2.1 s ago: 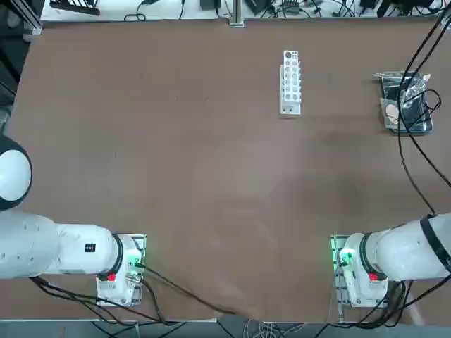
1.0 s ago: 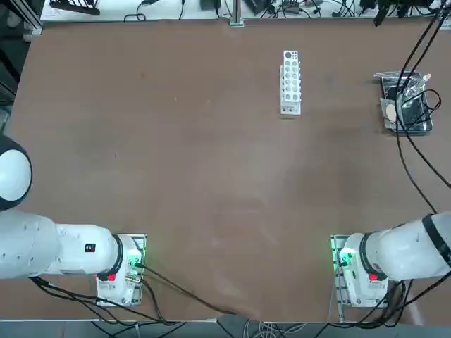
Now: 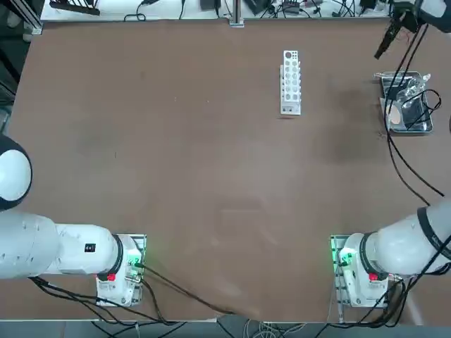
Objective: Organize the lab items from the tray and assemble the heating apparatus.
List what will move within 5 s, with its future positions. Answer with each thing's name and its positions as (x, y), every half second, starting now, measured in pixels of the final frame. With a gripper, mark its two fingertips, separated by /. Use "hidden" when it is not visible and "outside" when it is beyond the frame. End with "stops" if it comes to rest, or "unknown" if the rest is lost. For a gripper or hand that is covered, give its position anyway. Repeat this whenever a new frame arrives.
right gripper: (376, 58)/(376, 55) (381, 69)/(384, 49) (380, 74)/(382, 55) (379, 78)/(379, 60) (377, 79)/(378, 62) (376, 80)/(377, 64) (375, 82)/(376, 67) (375, 83)/(375, 70) (375, 83)/(375, 71) (376, 82)/(375, 70) (376, 77)/(375, 67)

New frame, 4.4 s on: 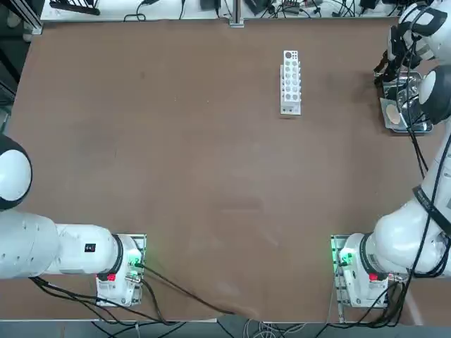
clear glass test tube: (388, 75) (389, 72) (389, 69) (384, 53) (376, 37) (348, 32) (319, 32) (302, 37) (293, 41) (291, 46) (290, 48)
right gripper: (376, 83)/(376, 71) (376, 78)/(375, 68) (376, 74)/(374, 64) (369, 58)/(368, 49) (359, 40)/(358, 30) (336, 28)/(333, 15) (314, 20)/(313, 12) (302, 20)/(302, 14) (295, 22)/(295, 17) (293, 27)/(293, 21) (292, 32)/(292, 25)

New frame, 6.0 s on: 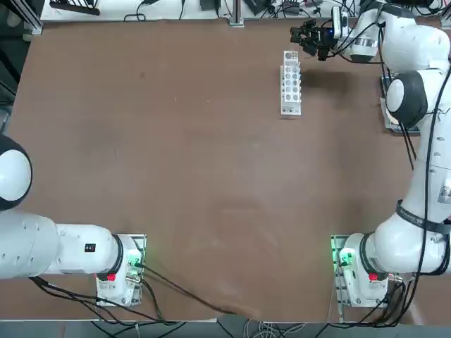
right gripper: (291, 39)/(291, 31) (292, 41)/(293, 26) (304, 42)/(304, 23) (324, 40)/(322, 24) (352, 38)/(351, 23) (383, 34)/(384, 23) (404, 50)/(404, 45) (415, 55)/(418, 47) (412, 66)/(416, 53) (412, 73)/(416, 61) (413, 79)/(417, 67)

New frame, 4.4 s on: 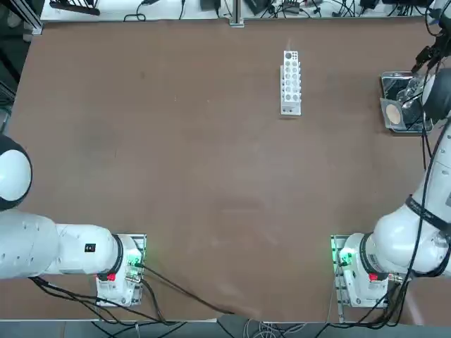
glass alcohol lamp: (414, 88) (414, 88) (414, 88) (414, 88) (414, 88) (414, 88) (414, 88) (399, 81) (385, 73) (370, 66) (358, 96)
right gripper: (412, 72)/(416, 59) (413, 78)/(416, 66) (413, 81)/(417, 69) (414, 84)/(417, 71) (414, 85)/(418, 73) (415, 85)/(419, 76) (415, 84)/(419, 77) (401, 77)/(402, 71) (388, 69)/(384, 66) (374, 62)/(366, 61) (366, 90)/(358, 90)

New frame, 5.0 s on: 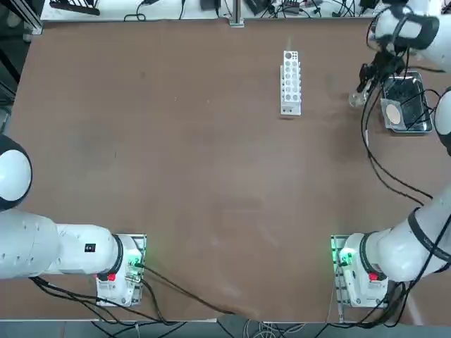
right gripper: (366, 90)/(358, 90) (364, 96)/(356, 96) (360, 97)/(351, 97) (360, 96)/(349, 97) (372, 87)/(355, 88) (399, 78)/(382, 78) (423, 84)/(407, 81) (434, 88)/(419, 84) (432, 94)/(421, 87) (430, 96)/(421, 88) (430, 97)/(421, 88)

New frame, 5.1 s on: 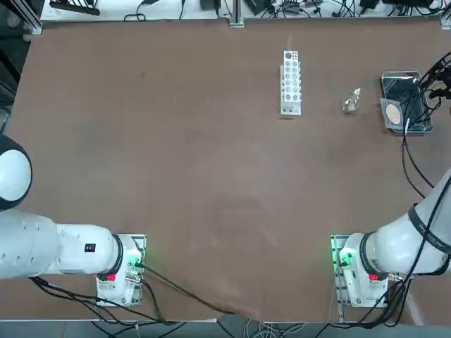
black wire tripod stand: (424, 108) (424, 108) (424, 108) (424, 108) (425, 106) (425, 96) (421, 82) (402, 78) (384, 74) (366, 70) (365, 83)
right gripper: (430, 97)/(421, 88) (427, 99)/(421, 89) (426, 99)/(422, 91) (425, 98)/(423, 92) (425, 96)/(422, 91) (426, 86)/(422, 80) (421, 72)/(417, 67) (401, 69)/(397, 65) (382, 67)/(377, 63) (363, 64)/(357, 61) (362, 77)/(356, 75)

